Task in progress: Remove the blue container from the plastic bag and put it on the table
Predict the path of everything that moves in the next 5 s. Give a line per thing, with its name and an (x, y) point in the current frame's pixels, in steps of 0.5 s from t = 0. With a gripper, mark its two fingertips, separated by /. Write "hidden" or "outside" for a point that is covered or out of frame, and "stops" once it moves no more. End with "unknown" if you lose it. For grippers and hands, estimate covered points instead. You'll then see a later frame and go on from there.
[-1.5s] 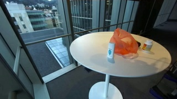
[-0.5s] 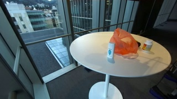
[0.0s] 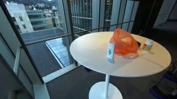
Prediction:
gripper: outside (166, 15)/(157, 16) (159, 23)/(150, 25) (155, 24)/(146, 26) (143, 32)/(134, 34) (133, 37)/(125, 38) (129, 40)/(121, 41) (128, 42)/(120, 43) (129, 42)/(121, 43) (130, 44)/(121, 45) (129, 45)/(121, 46)

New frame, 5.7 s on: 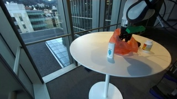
blue and white container: hidden (123, 40) (124, 39) (126, 39) (128, 40) (131, 41) (131, 42) (129, 46) (128, 51) (127, 53) (127, 54)
gripper: (125, 45)/(119, 46) (125, 41)/(120, 42) (128, 38)/(122, 39) (132, 38)/(126, 39) (138, 37)/(133, 38) (140, 39)/(135, 41) (138, 40)/(133, 42) (135, 45)/(130, 47) (134, 51)/(129, 54) (133, 52)/(129, 54) (133, 53)/(128, 55)

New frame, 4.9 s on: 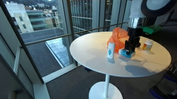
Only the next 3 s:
blue and white container: (127, 53) (127, 56) stops
gripper: (133, 52)/(128, 54) (134, 53)/(128, 56) (134, 48)/(128, 51) (138, 40)/(130, 42) (143, 31)/(135, 32) (148, 19)/(139, 19) (152, 5)/(143, 4)

